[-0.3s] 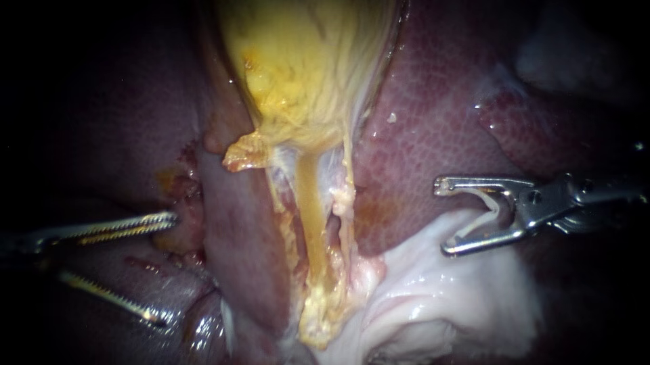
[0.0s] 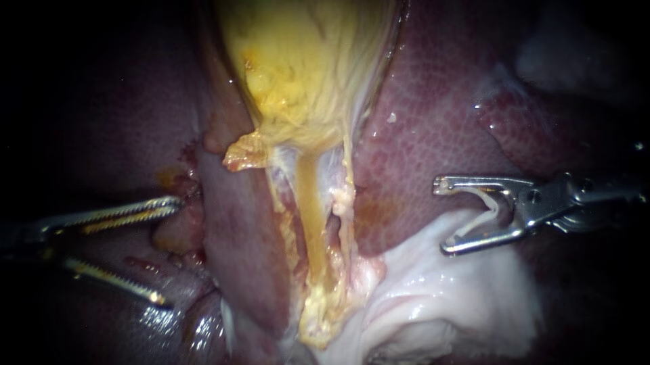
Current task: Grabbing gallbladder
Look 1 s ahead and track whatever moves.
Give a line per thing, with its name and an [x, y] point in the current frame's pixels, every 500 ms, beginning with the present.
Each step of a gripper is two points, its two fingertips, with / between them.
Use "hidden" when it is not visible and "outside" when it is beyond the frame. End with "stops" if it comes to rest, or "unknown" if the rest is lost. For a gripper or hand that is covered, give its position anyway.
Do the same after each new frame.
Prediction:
left gripper: [182, 204]/[170, 305] [222, 135]/[216, 215] [258, 127]/[258, 179]

